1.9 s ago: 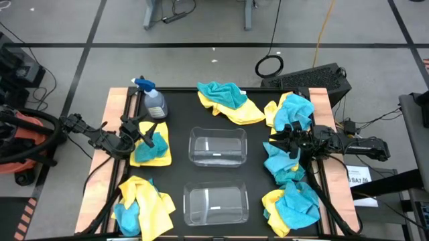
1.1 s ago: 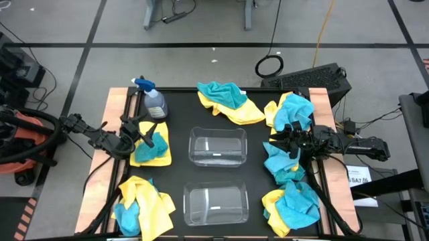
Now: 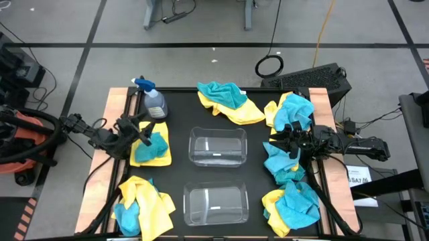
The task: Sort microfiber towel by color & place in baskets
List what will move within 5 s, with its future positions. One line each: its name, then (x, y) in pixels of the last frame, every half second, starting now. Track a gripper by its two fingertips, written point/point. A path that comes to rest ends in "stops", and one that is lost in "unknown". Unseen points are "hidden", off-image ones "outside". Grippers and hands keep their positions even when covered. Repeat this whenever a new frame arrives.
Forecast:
robot's left gripper: (149, 112)/(157, 120) (147, 110)/(150, 121) (153, 105)/(161, 121) (167, 103)/(177, 118) (191, 104)/(199, 120) (205, 87)/(213, 100) (213, 86)/(221, 96) (220, 88)/(228, 97) (217, 91)/(225, 99) (199, 98)/(205, 109) (170, 120)/(176, 133)

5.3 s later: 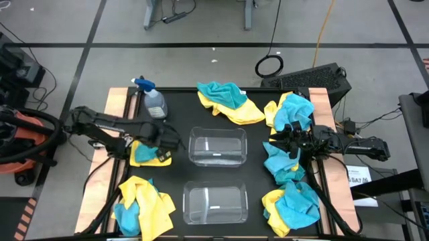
teal microfiber towel: (151, 147) (151, 147) (149, 148) (167, 138) (196, 156) (213, 198) (214, 206) (210, 202) (208, 200) stops
robot's left gripper: (154, 134)/(162, 147) (146, 145)/(154, 156) (149, 152)/(149, 153) (157, 141)/(158, 141) (184, 155)/(184, 156) (202, 193)/(201, 194) (205, 198)/(205, 198) (204, 192)/(203, 202) (189, 190)/(187, 203) (164, 183)/(165, 196) (158, 193)/(160, 205)

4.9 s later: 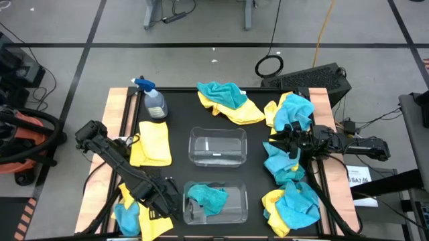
yellow microfiber towel: (147, 206) (147, 206) (147, 208) (149, 203) (171, 171) (191, 136) (215, 125) (218, 132) (221, 138) (221, 140) (220, 142)
robot's left gripper: (158, 189)/(160, 201) (152, 198)/(154, 210) (155, 201)/(155, 201) (164, 190)/(164, 190) (178, 150)/(178, 150) (195, 113)/(195, 113) (210, 105)/(210, 105) (224, 122)/(224, 122) (224, 140)/(224, 140) (217, 151)/(217, 155) (221, 138)/(221, 147)

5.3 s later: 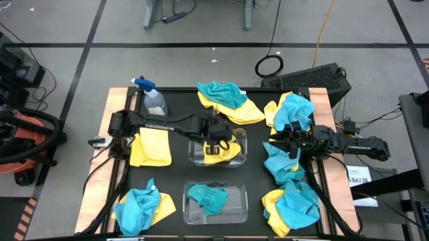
robot's left gripper: (217, 126)/(218, 135) (216, 122)/(217, 130) (215, 131)/(215, 133) (219, 140)/(219, 140) (215, 151)/(215, 151) (215, 152)/(215, 155) (218, 146)/(218, 154) (195, 151)/(194, 160) (173, 172)/(173, 182) (161, 197)/(162, 206) (139, 211)/(142, 220)

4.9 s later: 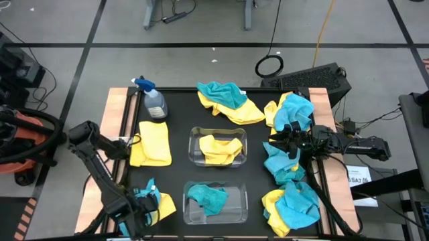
light blue microfiber towel: (137, 209) (137, 207) (137, 207) (144, 199) (169, 179) (189, 171) (199, 182) (210, 193) (216, 199) stops
robot's left gripper: (141, 210)/(143, 219) (132, 203)/(136, 216) (132, 210)/(132, 211) (143, 198)/(143, 198) (168, 179)/(168, 179) (194, 174)/(194, 174) (216, 191)/(216, 191) (222, 208)/(222, 209) (225, 206)/(225, 207) (225, 203)/(225, 205) (225, 202)/(225, 203)

